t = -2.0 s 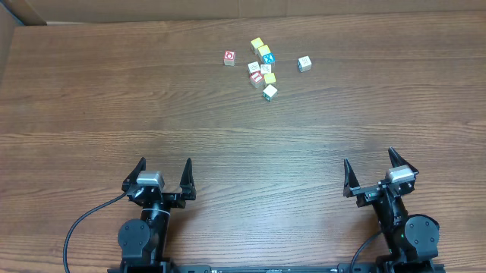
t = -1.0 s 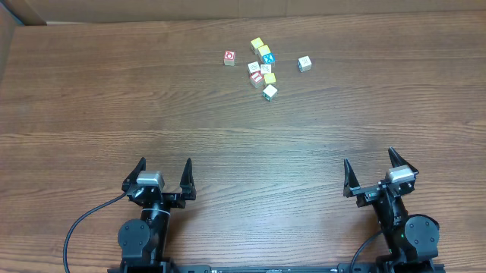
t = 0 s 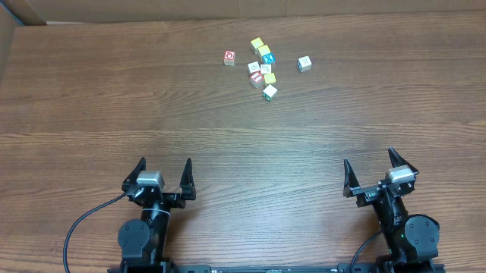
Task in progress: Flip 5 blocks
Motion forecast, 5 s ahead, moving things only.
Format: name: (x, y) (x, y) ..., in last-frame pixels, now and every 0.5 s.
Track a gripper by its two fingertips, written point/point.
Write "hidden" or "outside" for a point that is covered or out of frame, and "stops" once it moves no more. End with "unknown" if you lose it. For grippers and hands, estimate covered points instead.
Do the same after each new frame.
robot's left gripper: (147, 161)/(186, 161) (147, 161)/(186, 161) (147, 161)/(186, 161) (147, 161)/(186, 161) (147, 161)/(186, 161) (143, 168)/(183, 168) (143, 156)/(186, 160) (172, 138)/(209, 147) (197, 144)/(197, 144) (183, 142)/(183, 142) (170, 122)/(186, 118)
robot's right gripper: (347, 160)/(388, 149) (347, 160)/(388, 149) (347, 160)/(388, 149) (347, 160)/(388, 149) (347, 160)/(388, 149) (347, 160)/(388, 149) (347, 160)/(388, 149) (346, 160)/(387, 149) (335, 167)/(372, 151) (351, 151)/(392, 135) (339, 96)/(380, 94)

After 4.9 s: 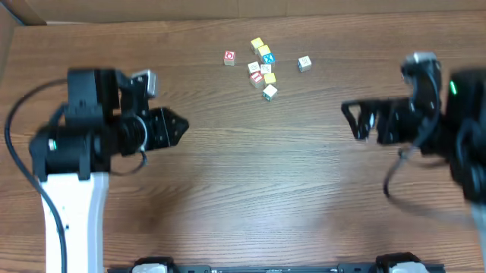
wooden letter block with green face: (270, 93) (270, 93) (270, 93) hidden hidden hidden hidden hidden (273, 186) (271, 187) hidden
robot's left gripper: (175, 129)/(182, 127) (154, 106)/(189, 100) (156, 111)/(193, 102) (163, 118)/(198, 109) (166, 120)/(200, 111) (155, 113)/(188, 101) stops
robot's right gripper: (345, 110)/(386, 104) (316, 86)/(331, 89) (266, 98)/(295, 94) (256, 89)/(285, 82) (255, 91)/(282, 86) (264, 95)/(275, 93) (286, 93)/(301, 93) (266, 144)/(280, 145) (253, 155)/(280, 157) (259, 178)/(285, 179) (261, 190)/(278, 190)

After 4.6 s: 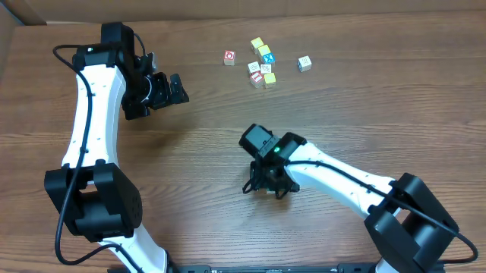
wooden letter block with green face: (271, 187) hidden hidden hidden hidden hidden hidden hidden (270, 162) stops
robot's right gripper: (258, 184)/(283, 184) (261, 189)/(277, 190) (261, 186)/(277, 187) (263, 183)/(274, 183) (264, 168)/(273, 168) (268, 159)/(277, 159) (273, 151)/(282, 152) (271, 158)/(280, 158) (263, 161)/(278, 161) (255, 142)/(280, 142) (286, 67)/(312, 70)

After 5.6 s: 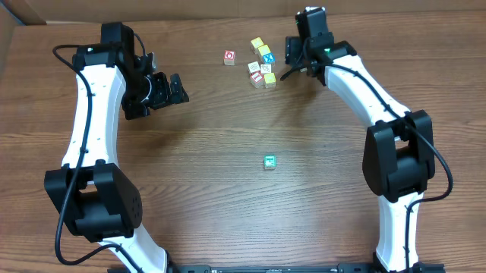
white wooden picture block: (305, 64) (305, 64) hidden hidden hidden hidden hidden hidden (221, 190) (219, 196) hidden
robot's right gripper: (293, 48)/(318, 47) (303, 55)/(323, 53) (295, 64)/(316, 60) (296, 62)/(314, 58) (297, 63)/(314, 60) (301, 65)/(309, 64) (282, 59)/(291, 57) (247, 125)/(256, 124) (226, 157)/(256, 154) (220, 165)/(241, 162) (207, 199)/(231, 195)

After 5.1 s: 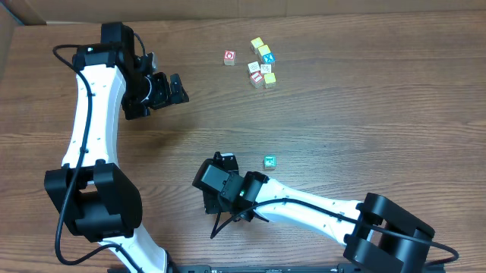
robot's right gripper: (208, 200)/(229, 196) (211, 200)/(230, 198) (221, 198)/(235, 197) (228, 180)/(245, 179) (225, 191)/(245, 188) (226, 197)/(246, 194) (234, 189)/(248, 187) (240, 178)/(254, 178) (226, 183)/(256, 182) (228, 192)/(243, 193) (232, 191)/(246, 192)

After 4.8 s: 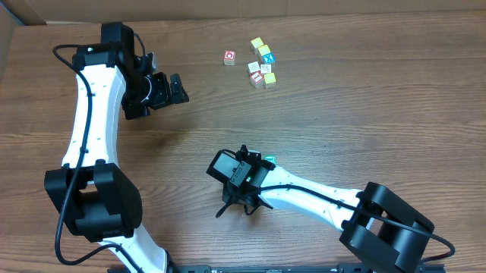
robot's right gripper: (233, 193)/(247, 194) (235, 189)/(245, 191) (251, 177)/(260, 178) (285, 159)/(292, 160) (289, 159)/(296, 159) (281, 159)/(295, 160) (287, 155)/(304, 156) (308, 151)/(308, 151) (306, 160)/(306, 160) (300, 158)/(300, 158) (288, 160)/(290, 160)

